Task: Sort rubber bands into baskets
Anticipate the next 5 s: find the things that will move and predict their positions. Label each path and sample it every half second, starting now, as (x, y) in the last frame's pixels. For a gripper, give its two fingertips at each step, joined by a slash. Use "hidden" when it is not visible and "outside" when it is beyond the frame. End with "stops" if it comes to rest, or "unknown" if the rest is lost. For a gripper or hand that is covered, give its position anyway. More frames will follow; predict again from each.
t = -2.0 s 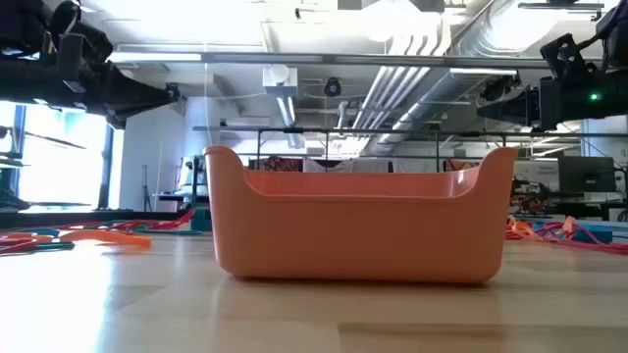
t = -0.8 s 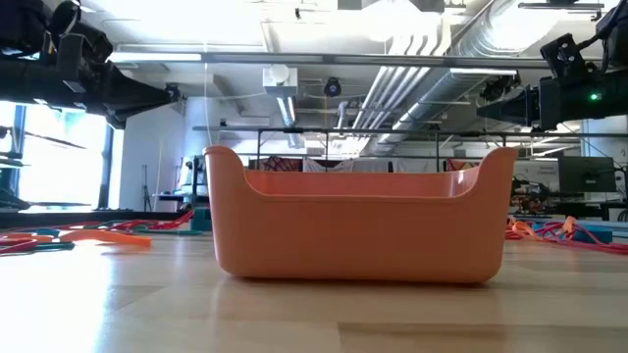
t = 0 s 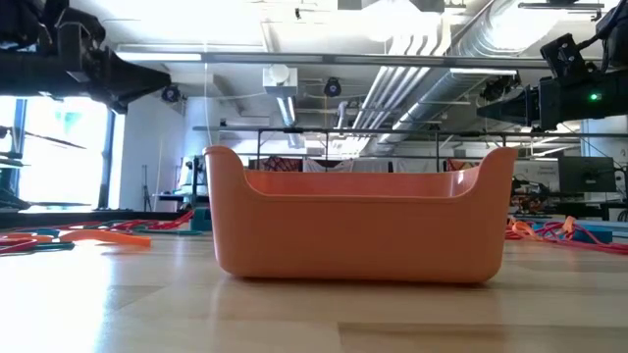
teal rubber band: (208, 220) (208, 220) (208, 220) (208, 220) (208, 220) (208, 220) (208, 220) (208, 220) (208, 220) (207, 219) (216, 202)
robot's left gripper: (171, 79)/(171, 78) (170, 62)/(169, 61) (166, 43)/(165, 41) (172, 72)/(172, 70) (186, 106)/(186, 105) (211, 132)/(211, 131) (210, 178)/(217, 177) (221, 197)/(235, 193) (218, 219)/(234, 217) (227, 220)/(229, 220) (243, 176)/(243, 176)

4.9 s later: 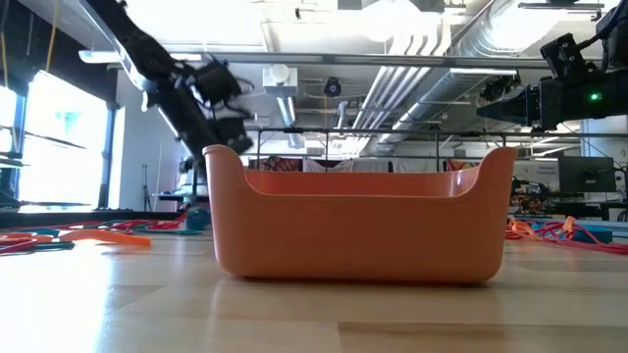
teal rubber band: (207, 208) (250, 178) (279, 145) (312, 169) hidden hidden hidden hidden hidden hidden hidden
robot's left gripper: (240, 191)/(240, 191) (254, 146)/(254, 146) (299, 112)/(299, 112) (331, 138)/(331, 138) (329, 170)/(329, 170) (313, 182)/(313, 182) (316, 178)/(318, 179) (315, 178)/(319, 179) (325, 176)/(325, 176) (310, 147)/(310, 146) (281, 142)/(281, 142)

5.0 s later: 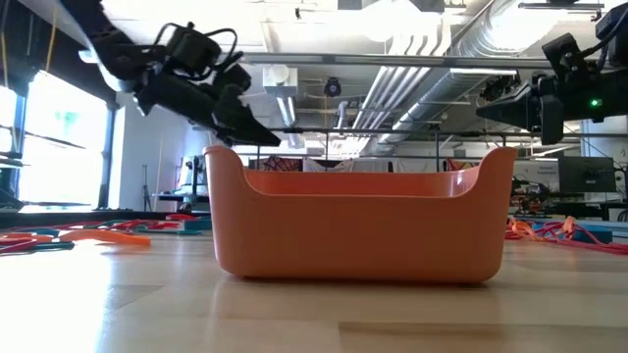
thin dark rubber band: hidden hidden hidden hidden hidden hidden hidden hidden hidden (420, 180) (388, 166)
robot's left gripper: (281, 142)/(281, 142) (262, 164)/(262, 163) (230, 185)/(235, 186) (239, 181)/(241, 181) (245, 178)/(246, 178) (246, 178)/(247, 178) (246, 178)/(247, 179) (246, 178)/(247, 179) (245, 179)/(246, 180) (248, 177)/(248, 177) (249, 176)/(250, 176)
robot's right gripper: (477, 112)/(477, 112) (477, 109)/(477, 109) (481, 71)/(481, 71) (464, 79)/(464, 79) (439, 135)/(448, 135) (447, 191)/(457, 191) (450, 218)/(460, 217) (459, 226)/(465, 225) (459, 212)/(459, 212) (428, 174)/(428, 174) (380, 155)/(380, 155)

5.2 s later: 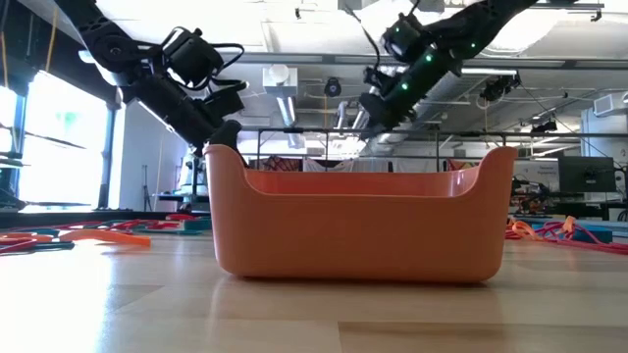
thin dark rubber band: (366, 157) (345, 158) (333, 159) hidden hidden hidden hidden hidden hidden hidden hidden
robot's right gripper: (361, 138)/(361, 138) (339, 120)/(339, 120) (321, 150)/(321, 150) (315, 180)/(319, 179) (328, 185)/(329, 185) (321, 164)/(321, 164) (376, 143)/(376, 143) (365, 161)/(365, 161) (360, 174)/(360, 174) (357, 164)/(357, 164) (383, 157)/(385, 158)

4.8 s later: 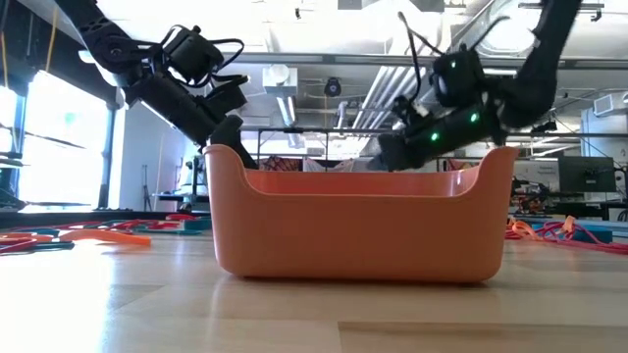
wide blue rubber band: (571, 232) (571, 232) (571, 232) (571, 232) (571, 232) (572, 232) (566, 226) (518, 200) (456, 171) (448, 170) (461, 178)
robot's right gripper: (368, 165)/(368, 165) (432, 174)/(439, 177) (520, 205)/(534, 204) (544, 220)/(564, 216) (530, 223)/(560, 220) (541, 234)/(569, 230) (550, 231)/(552, 231) (485, 170)/(485, 170) (447, 136)/(447, 136) (404, 120)/(404, 120) (414, 131)/(414, 131)

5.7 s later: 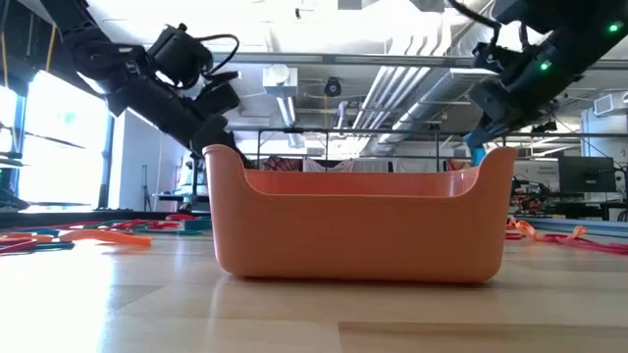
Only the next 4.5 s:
wide blue rubber band: (480, 190) (464, 180) (442, 141) (430, 92) (424, 45) (424, 35) (432, 56) (458, 93) (477, 136) (485, 150)
thin red rubber band: hidden hidden (442, 193) (436, 167) (428, 124) (429, 118) (416, 125) (436, 126) (436, 131) (443, 129)
robot's left gripper: (259, 172)/(260, 172) (309, 129)/(309, 129) (357, 138)/(358, 140) (390, 130)/(396, 135) (402, 113)/(409, 115) (414, 130)/(415, 131) (404, 144)/(404, 144) (411, 130)/(411, 130) (420, 112)/(420, 112) (435, 77)/(435, 77)
robot's right gripper: (469, 144)/(469, 144) (451, 134)/(451, 134) (427, 96)/(427, 96) (418, 30)/(418, 30) outside outside (439, 9)/(439, 9) (455, 59)/(455, 59) (476, 104)/(476, 104) (484, 112)/(484, 112)

